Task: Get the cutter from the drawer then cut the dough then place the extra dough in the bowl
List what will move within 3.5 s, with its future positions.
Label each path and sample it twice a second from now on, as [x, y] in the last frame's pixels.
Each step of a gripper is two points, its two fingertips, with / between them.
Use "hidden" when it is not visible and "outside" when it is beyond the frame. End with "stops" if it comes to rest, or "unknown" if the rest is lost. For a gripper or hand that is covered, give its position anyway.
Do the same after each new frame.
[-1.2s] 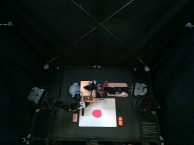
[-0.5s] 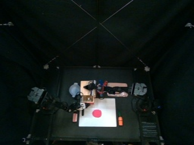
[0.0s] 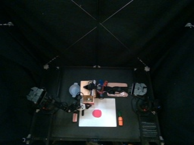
left gripper: [91, 105]/[91, 106] [84, 108]/[84, 109] [78, 94]/[78, 95] [76, 85]/[77, 89] [75, 84]/[77, 91] stops
right gripper: [83, 87]/[83, 87] [83, 87]/[83, 87] [84, 91]/[84, 90] [87, 98]/[87, 96] [86, 100]/[86, 97] stops

